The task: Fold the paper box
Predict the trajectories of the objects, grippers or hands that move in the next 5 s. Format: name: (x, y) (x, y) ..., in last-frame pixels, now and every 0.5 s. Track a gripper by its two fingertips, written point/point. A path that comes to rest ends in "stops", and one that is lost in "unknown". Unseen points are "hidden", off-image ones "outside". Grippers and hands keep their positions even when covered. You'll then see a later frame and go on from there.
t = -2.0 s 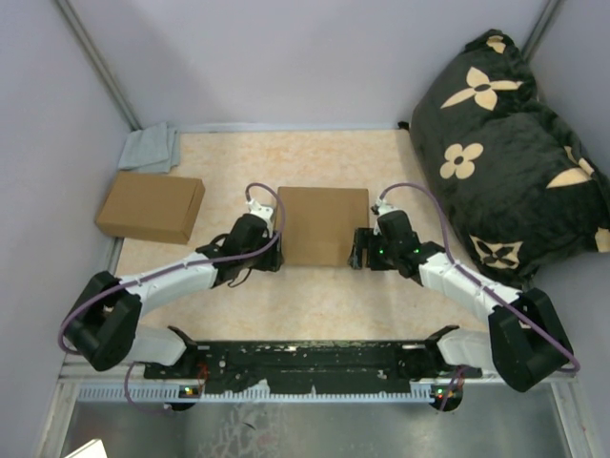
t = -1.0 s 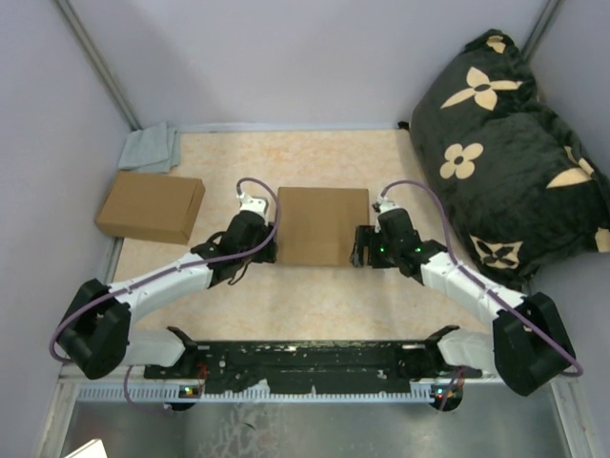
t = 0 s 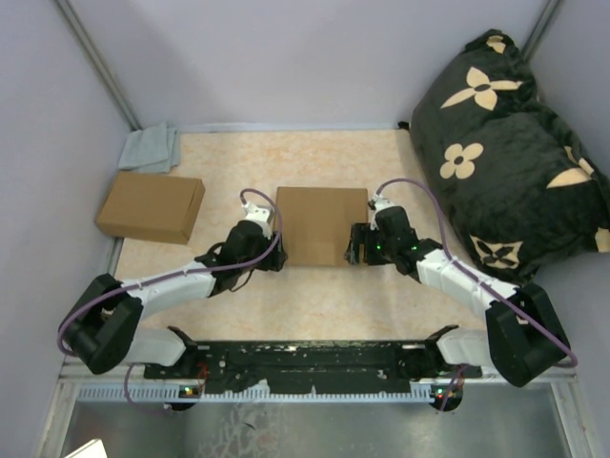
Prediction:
brown cardboard box: (322, 227) (325, 232) (325, 234) (324, 234) (322, 237) (319, 238) (316, 240) (314, 240) (313, 242) stops
robot's left gripper: (270, 253)/(287, 256) (274, 256)/(287, 259) (272, 259)/(283, 261) (270, 259)/(282, 260) (268, 260)/(281, 262) (265, 262)/(278, 264) (262, 261)/(275, 263) stops
robot's right gripper: (346, 256)/(368, 255) (348, 264)/(370, 262) (348, 267)/(370, 265) (347, 264)/(370, 262) (346, 270)/(367, 269) (344, 272)/(364, 271) (341, 276)/(360, 275) (338, 278)/(357, 277) (338, 282)/(356, 282) (337, 282)/(355, 282) (336, 287)/(354, 288)

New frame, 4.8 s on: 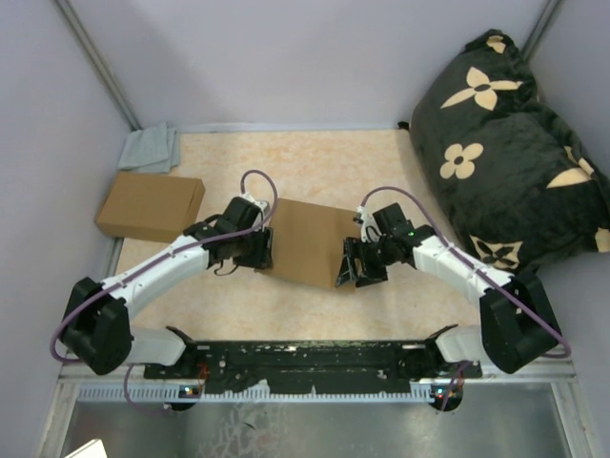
brown cardboard box: (311, 245) (309, 245) (308, 240) (309, 232) (310, 231) (311, 230) (313, 226) (313, 224) (313, 224) (311, 240) (309, 257)
robot's left gripper: (258, 263)/(272, 265) (257, 262)/(270, 264) (255, 262)/(268, 263) (260, 259)/(272, 260) (261, 256)/(274, 257) (260, 253)/(272, 253) (257, 255)/(267, 255) (263, 250)/(265, 250) (274, 268)/(278, 268) (267, 259)/(270, 259) (258, 265)/(265, 265)
robot's right gripper: (336, 284)/(355, 285) (335, 289)/(352, 290) (330, 270)/(349, 272) (335, 262)/(355, 262) (340, 258)/(362, 257) (345, 258)/(366, 257) (352, 258)/(367, 257) (350, 225)/(357, 224) (305, 173)/(313, 172) (310, 207)/(317, 205) (325, 223)/(332, 222)

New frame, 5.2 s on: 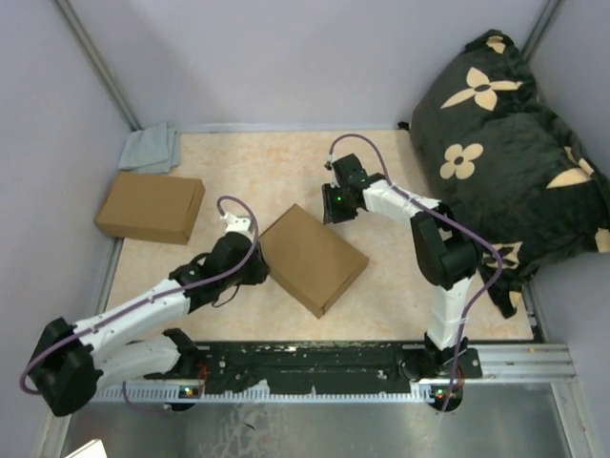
brown cardboard box: (309, 260) (293, 275) (288, 277) (265, 278) (250, 264) (276, 208) (259, 167) (229, 164) (225, 163) (223, 156) (218, 145)
robot's left gripper: (262, 268)/(269, 268) (259, 265)/(265, 265) (266, 270)/(273, 269) (236, 277)/(244, 273) (225, 260)/(234, 256) (255, 199)/(263, 196) (234, 153)/(240, 149) (211, 155)/(217, 147) (254, 193)/(262, 190) (252, 202)/(260, 200) (249, 169)/(259, 166)
robot's right gripper: (324, 222)/(332, 221) (287, 234)/(294, 232) (351, 211)/(366, 210) (356, 230)/(371, 229) (352, 237)/(367, 236) (354, 243)/(369, 242) (351, 243)/(366, 242) (345, 241)/(359, 239) (344, 245)/(358, 244) (346, 251)/(360, 250) (347, 253)/(360, 252)

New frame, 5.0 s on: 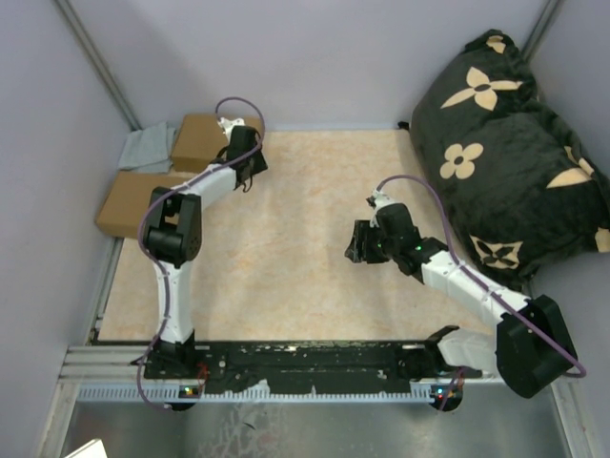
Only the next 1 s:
robot's left gripper: (250, 167)/(260, 163) (264, 169)/(276, 168) (232, 216)/(249, 218)

